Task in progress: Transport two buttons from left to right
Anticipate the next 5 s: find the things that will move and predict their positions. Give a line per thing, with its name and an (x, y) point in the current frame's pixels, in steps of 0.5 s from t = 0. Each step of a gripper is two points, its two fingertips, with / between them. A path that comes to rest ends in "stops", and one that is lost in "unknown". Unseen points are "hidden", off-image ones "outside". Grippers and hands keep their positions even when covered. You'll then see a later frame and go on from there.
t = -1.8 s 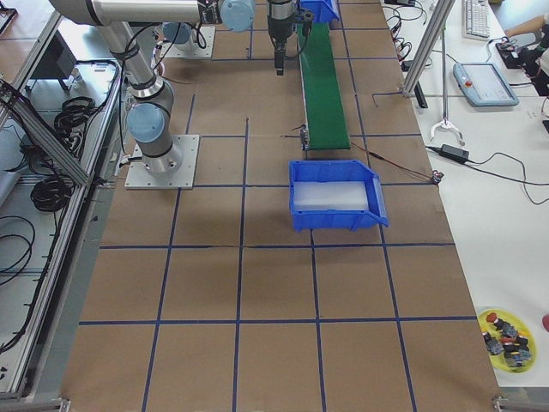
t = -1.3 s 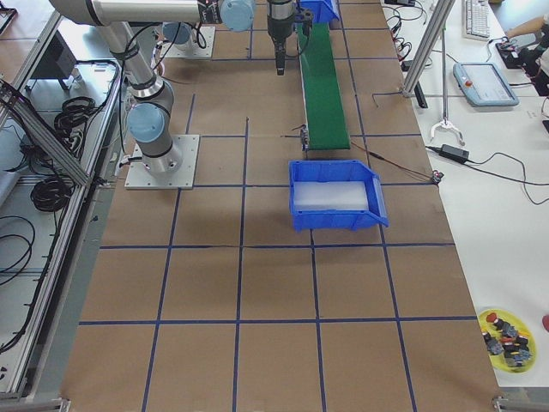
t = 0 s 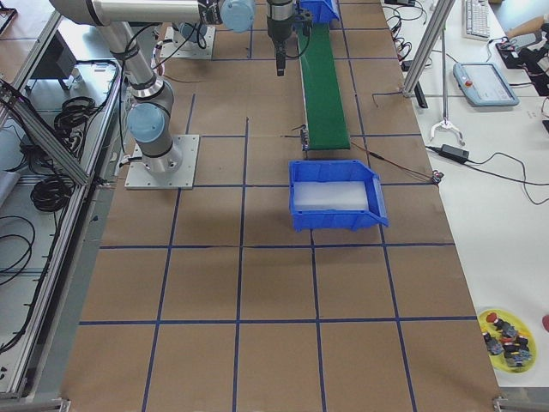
robot's left gripper: outside outside outside outside/(288, 2) (287, 4)/(288, 13) (286, 8)/(286, 16) (287, 10)/(287, 14) outside/(293, 2) outside outside outside

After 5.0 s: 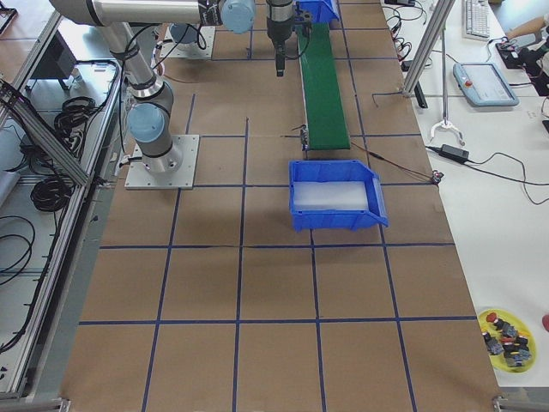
yellow-capped push button: hidden hidden hidden (316, 36) (316, 40) (316, 43) (317, 46) (317, 49) (318, 52) (318, 55) (318, 58)
robot's left gripper: outside (315, 10)/(316, 15) (314, 32)/(316, 36) (312, 34)/(314, 40) (315, 16)/(320, 27) outside/(316, 6) outside outside outside outside outside/(307, 7)

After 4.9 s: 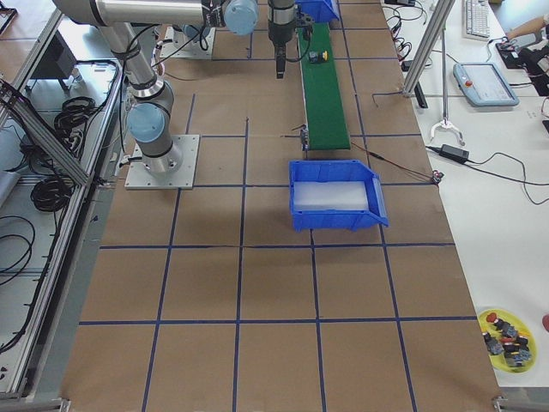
yellow-capped push button: (318, 58) (319, 61) (319, 64) (320, 67) (320, 71) (321, 74) (321, 78) (322, 81) (322, 84) (323, 88) (323, 92)
robot's left gripper: outside/(307, 5) (303, 4)/(305, 12) (304, 6)/(306, 14) (305, 8)/(306, 12) outside/(308, 1) outside outside outside/(311, 1) (310, 10)/(312, 14) (314, 24)/(316, 29) (312, 25)/(315, 32)
robot's right gripper: (279, 61)/(280, 78) (280, 61)/(280, 78) (280, 61)/(280, 78) (279, 61)/(280, 78) (280, 61)/(280, 78) (279, 61)/(280, 78) (279, 61)/(280, 78) (279, 61)/(280, 78) (281, 63)/(281, 80) (287, 73)/(288, 90) (318, 79)/(320, 96)

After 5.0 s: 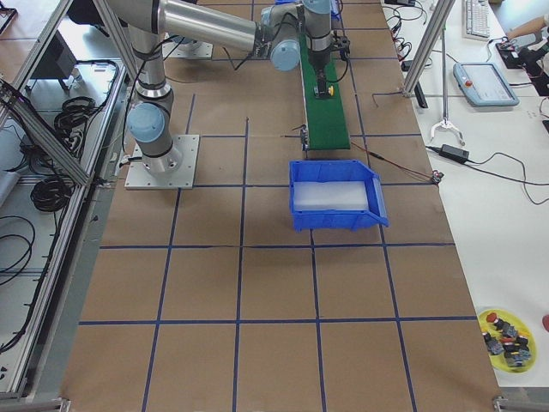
yellow-capped push button: (323, 92) (324, 95) (324, 99) (325, 103) (326, 106) (327, 109) (329, 119) (334, 140) (338, 160) (331, 183) (324, 191)
robot's left gripper: (312, 24)/(316, 31) (311, 10)/(316, 20) outside/(304, 4) outside/(293, 1) stops
robot's right gripper: (320, 80)/(322, 97) (327, 85)/(328, 102) (328, 84)/(327, 102) (326, 92)/(324, 110) (325, 98)/(324, 115) (325, 105)/(324, 117) (328, 109)/(329, 116) (335, 113)/(337, 121) (336, 157)/(339, 166) (330, 182)/(333, 192) (318, 194)/(320, 204)

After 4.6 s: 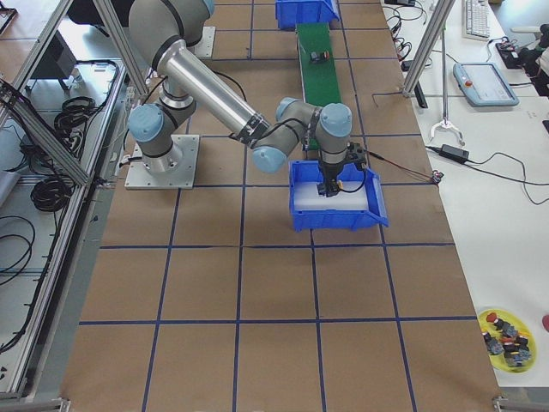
yellow-capped push button: (329, 188) (322, 192) (315, 195) (310, 198) stops
red-capped push button: (319, 57) (320, 60) (320, 63) (321, 66) (321, 69) (322, 72) (322, 76) (323, 79) (324, 83) (324, 86) (325, 90)
robot's right gripper: (327, 186)/(329, 196) (316, 194)/(318, 204) (308, 195)/(310, 205) (308, 192)/(311, 207) (316, 188)/(320, 207) (336, 166)/(342, 188) (339, 123)/(346, 143) (333, 95)/(335, 114) (320, 83)/(320, 101) (313, 88)/(312, 106) (315, 86)/(315, 104)

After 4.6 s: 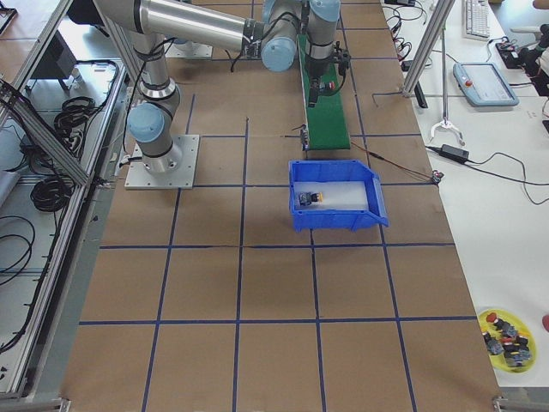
red-capped push button: (324, 87) (325, 91) (326, 95) (327, 98) (327, 102) (328, 105) (330, 107) (338, 106) (345, 127) (345, 149) (345, 171)
robot's right gripper: (313, 88)/(311, 107) (318, 85)/(318, 103) (321, 82)/(322, 101) (325, 85)/(325, 104) (325, 89)/(326, 107) (323, 96)/(324, 113) (323, 106)/(324, 114) (331, 105)/(333, 113) (338, 122)/(340, 131) (344, 152)/(347, 162) (343, 176)/(345, 186)

